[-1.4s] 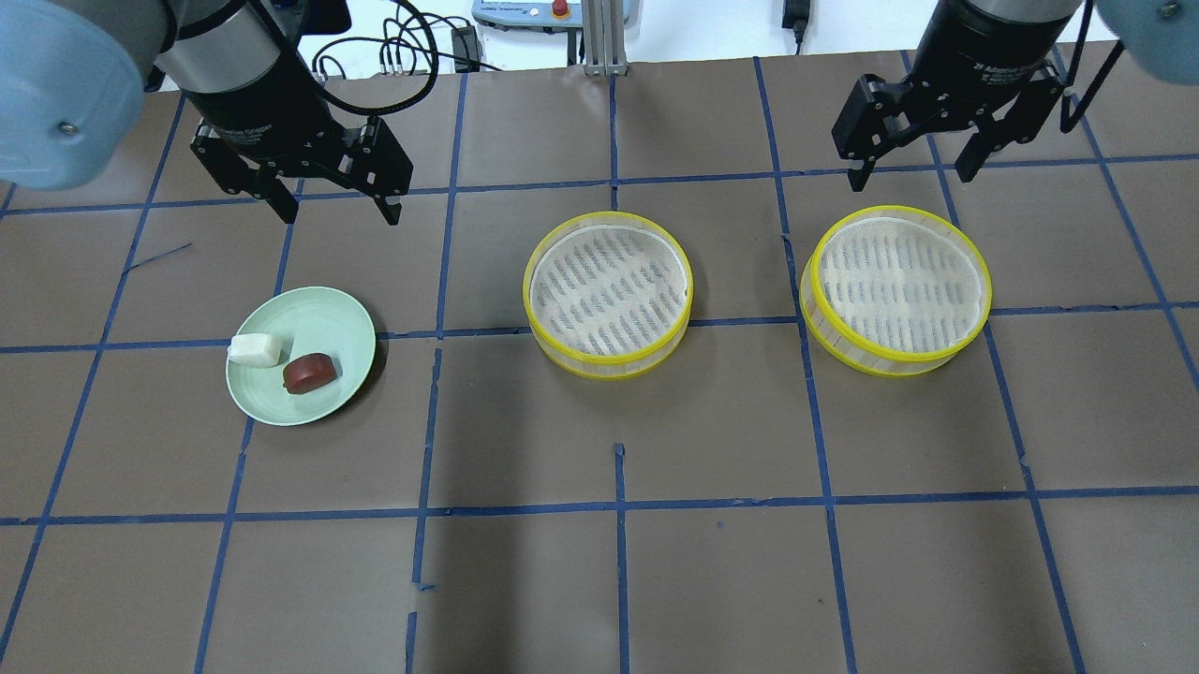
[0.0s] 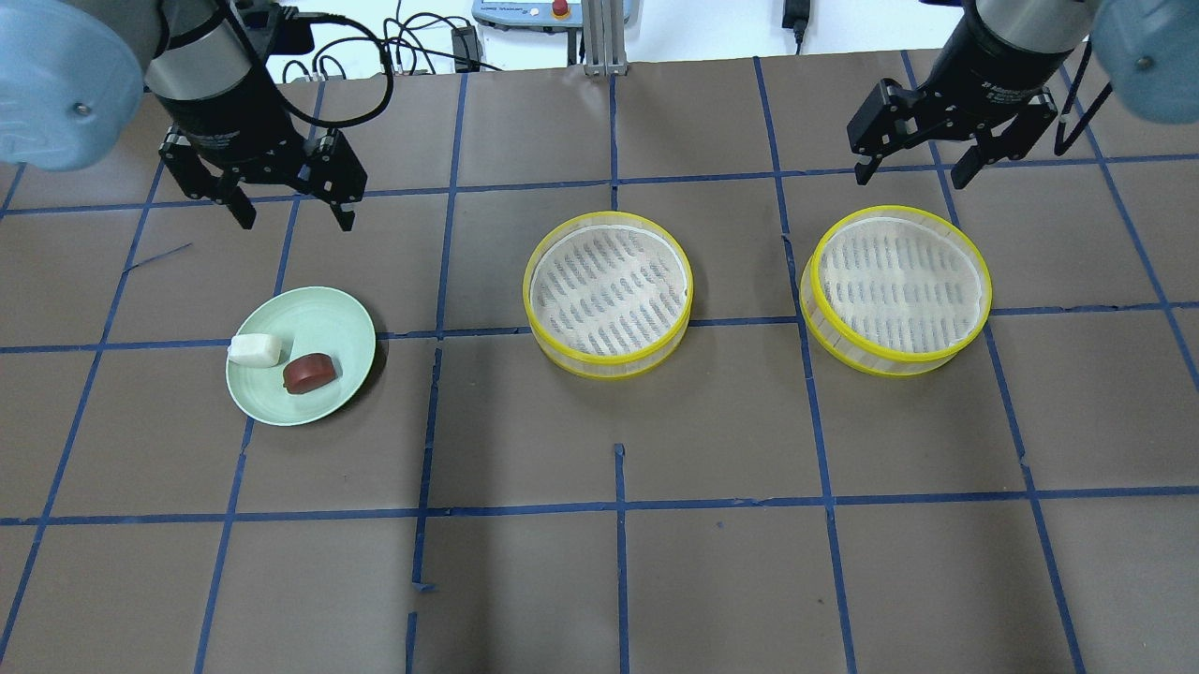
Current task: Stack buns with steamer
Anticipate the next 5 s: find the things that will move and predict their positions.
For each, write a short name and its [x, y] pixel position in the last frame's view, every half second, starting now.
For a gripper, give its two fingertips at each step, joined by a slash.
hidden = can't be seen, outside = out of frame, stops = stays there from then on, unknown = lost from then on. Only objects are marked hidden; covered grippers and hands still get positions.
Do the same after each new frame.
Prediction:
white bun: [255, 350] [255, 350] [255, 350] [256, 353] [286, 333] [353, 282] [482, 266] [603, 257] [595, 250] [594, 255] hidden
yellow-rimmed steamer basket: [896, 290] [896, 290] [896, 290] [896, 290] [897, 290] [900, 290] [910, 276] [920, 255] [860, 214] [765, 187] [694, 216]
robot's left gripper: [258, 224]/[348, 226] [206, 289]/[281, 298] [229, 318]/[286, 327] [245, 340]/[285, 346] [257, 337]/[262, 338] [328, 269]/[334, 269] [514, 262]/[520, 260] [560, 265]/[595, 241] [441, 264]/[508, 256] [307, 292]/[370, 306] [294, 356]/[351, 365]
robot's right gripper: [861, 179]/[950, 184] [924, 182]/[1007, 188] [968, 208]/[1042, 214] [963, 262]/[1027, 266] [955, 287]/[1004, 286] [970, 290]/[985, 290] [977, 283]/[985, 282] [998, 247]/[1006, 246] [958, 210]/[965, 210] [825, 191]/[833, 192] [714, 248]/[722, 250]

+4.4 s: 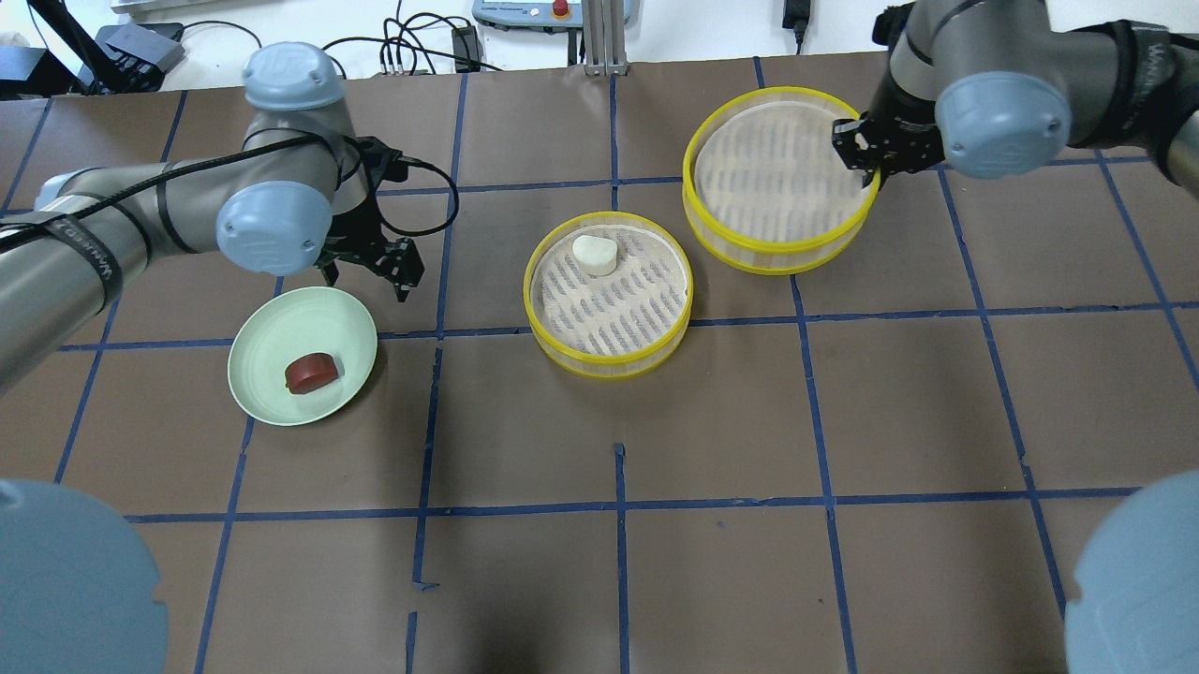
brown bun: [309, 373] [309, 369] [309, 365] [304, 328] [372, 259] [491, 229] [560, 232] [568, 241] stops
yellow-rimmed steamer basket: [781, 180] [711, 209] [640, 239] [607, 255] [609, 261] stops
robot's left gripper: [337, 282]/[402, 296] [287, 343]/[345, 354] [309, 368]/[350, 375] [313, 326]/[321, 327] [366, 244]/[374, 244] [514, 214]/[521, 211] [548, 226]/[577, 212] [500, 198]/[573, 161] [404, 218]/[495, 199] [334, 222]/[426, 215] [315, 230]/[409, 224]
robot's right gripper: [862, 185]/[870, 186] [731, 238]/[738, 239] [691, 266]/[698, 268] [688, 272]/[696, 273] [691, 281]/[699, 283] [691, 287]/[700, 290] [680, 281]/[710, 289] [690, 245]/[744, 258] [792, 174]/[864, 185] [866, 189]/[958, 190] [861, 194]/[968, 190]

